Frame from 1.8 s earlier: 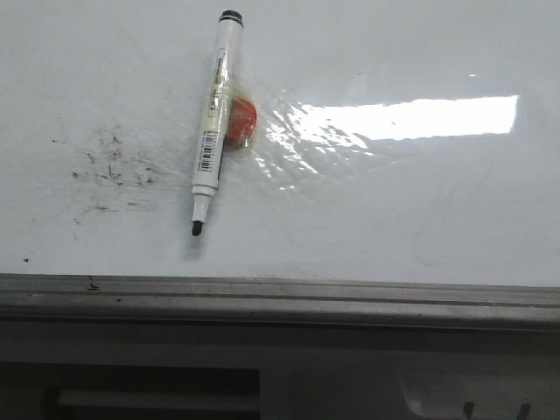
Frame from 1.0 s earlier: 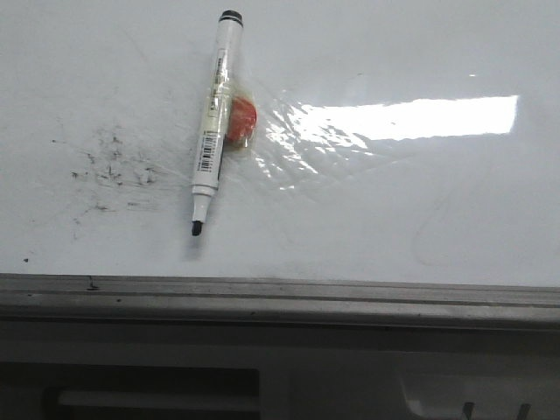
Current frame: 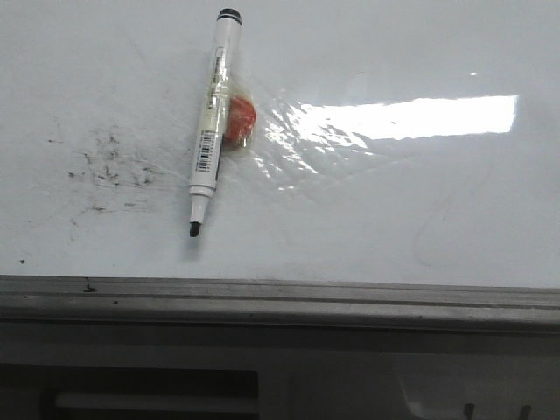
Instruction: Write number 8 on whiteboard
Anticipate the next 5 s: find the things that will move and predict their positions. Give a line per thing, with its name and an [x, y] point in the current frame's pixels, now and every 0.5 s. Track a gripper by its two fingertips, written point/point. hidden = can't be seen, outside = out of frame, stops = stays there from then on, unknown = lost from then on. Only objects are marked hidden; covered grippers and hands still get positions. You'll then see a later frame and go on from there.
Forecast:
white marker with taped red magnet: [217, 121] [217, 121] [217, 121] [217, 121] [246, 121] [300, 118] [362, 106] [369, 91] [375, 76] [416, 28] [442, 0]
left gripper: outside outside [67, 133]/[9, 166] [184, 149]/[151, 160] [246, 184]/[222, 176] [268, 232]/[242, 208] [282, 268]/[253, 233] [300, 252]/[270, 219] [318, 236]/[286, 205] outside outside
right gripper: outside outside outside outside outside outside [502, 68]/[525, 75] [434, 69]/[457, 76] [367, 70]/[390, 77] outside outside

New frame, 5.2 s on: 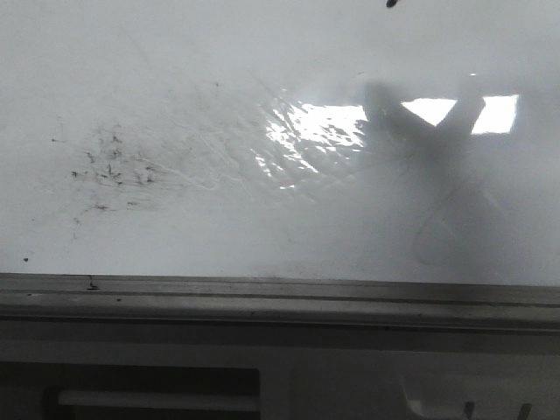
white marker with taped red magnet: [442, 0] [432, 0] [363, 45] [468, 66] [407, 34] [413, 0] [381, 0] [367, 0] [367, 0] [390, 0] [401, 0]
left gripper: outside outside outside outside outside outside outside [87, 136]/[77, 109] [376, 271]/[319, 219] [392, 302]/[336, 246] [403, 315]/[347, 255]
right gripper: outside [409, 0]/[427, 0] [341, 61]/[361, 58] [438, 87]/[457, 83] [382, 48]/[401, 46] [397, 0]/[416, 0] outside outside outside [360, 5]/[385, 2] [369, 18]/[393, 10]

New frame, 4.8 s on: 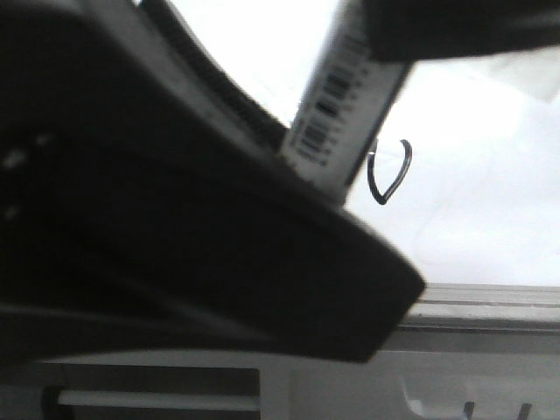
white marker with taped red magnet: [398, 0] [404, 0] [399, 55] [358, 69] [308, 72] [235, 78] [191, 98] [206, 101] [255, 87] [259, 97] [265, 114]
left gripper: [396, 320]/[341, 258] [413, 308]/[354, 249] [395, 274]/[343, 227] [352, 246]/[309, 209] [304, 221]/[269, 192] [236, 190]/[209, 169] [194, 189]/[171, 169] [217, 166]/[196, 174] [280, 124]/[256, 173] [287, 128]/[260, 174] [295, 127]/[277, 176]
right gripper: [367, 13]/[392, 4] [371, 26]/[396, 18] [362, 77]/[387, 69] outside outside outside outside outside outside outside outside

